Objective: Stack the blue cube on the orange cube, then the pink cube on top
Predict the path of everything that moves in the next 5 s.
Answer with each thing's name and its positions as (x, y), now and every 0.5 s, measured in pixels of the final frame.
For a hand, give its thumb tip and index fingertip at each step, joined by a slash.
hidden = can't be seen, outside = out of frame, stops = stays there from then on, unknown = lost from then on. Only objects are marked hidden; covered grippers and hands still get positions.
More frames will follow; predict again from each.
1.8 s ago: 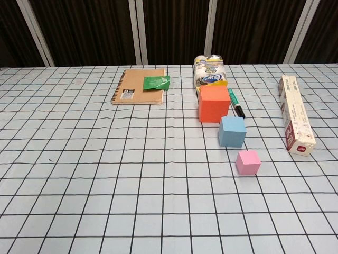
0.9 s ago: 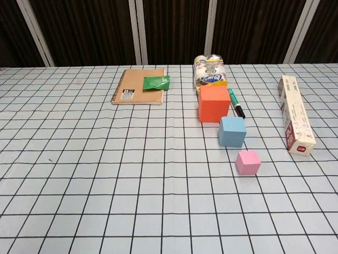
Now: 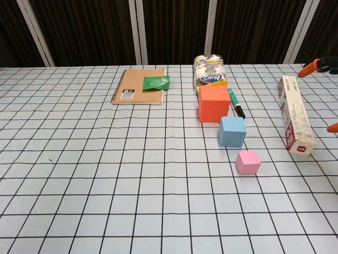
blue cube: (232, 132) (232, 132) (232, 132) (232, 132) (232, 132) (232, 131) (231, 129) (237, 120) (243, 97) (230, 79) (208, 77)
robot hand with orange fingertips: (328, 129)/(299, 75) (283, 134)/(260, 90) (262, 137)/(244, 97) (245, 140)/(231, 104) (243, 143)/(232, 112) (241, 141)/(232, 115) (236, 135)/(231, 115) (243, 126)/(238, 106) (249, 102)/(243, 81) (236, 84)/(229, 64) (213, 80)/(207, 63)

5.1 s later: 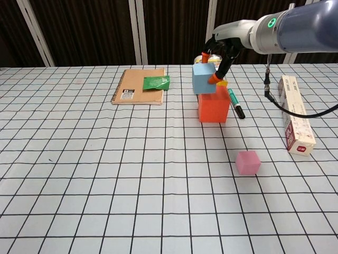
blue cube: (204, 78) (204, 79) (217, 83) (216, 81) (214, 81) (214, 83) (215, 83) (214, 84) stops
robot hand with orange fingertips: (209, 81)/(204, 65) (210, 83)/(203, 66) (221, 85)/(217, 69) (221, 83)/(216, 67) (219, 84)/(214, 68) (219, 86)/(213, 70) (220, 85)/(215, 70) (219, 87)/(214, 71) (218, 83)/(213, 68) stops

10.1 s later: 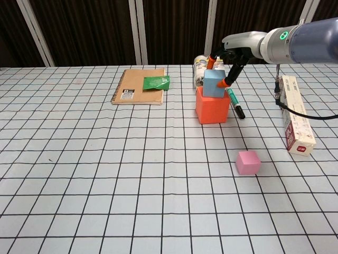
robot hand with orange fingertips: (218, 85)/(209, 69) (219, 86)/(209, 69) (223, 88)/(209, 64) (248, 86)/(231, 56) (283, 101)/(263, 70) (284, 127)/(264, 97) (269, 153)/(251, 125) (263, 166)/(249, 141) (258, 170)/(244, 146) (255, 172)/(243, 150) (249, 170)/(241, 154)

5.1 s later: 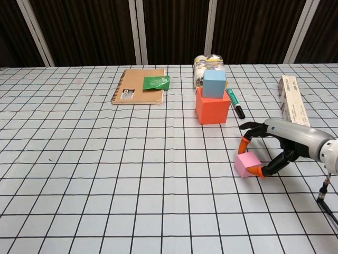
pink cube: (248, 165) (251, 149) (259, 124) (280, 66) (243, 52) (228, 50) (218, 57) (212, 61) (215, 66) stops
robot hand with orange fingertips: (247, 169)/(240, 155) (249, 154)/(243, 140) (258, 129)/(251, 114) (278, 69)/(272, 56) (239, 52)/(236, 42) (223, 50)/(222, 40) (212, 57)/(212, 48) (207, 61)/(207, 51) (210, 65)/(210, 56) stops

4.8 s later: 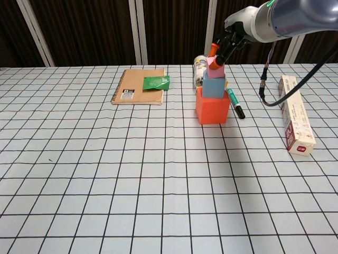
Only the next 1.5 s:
robot hand with orange fingertips: (210, 67)/(210, 58) (211, 67)/(209, 56) (219, 68)/(215, 49) (243, 70)/(234, 39)

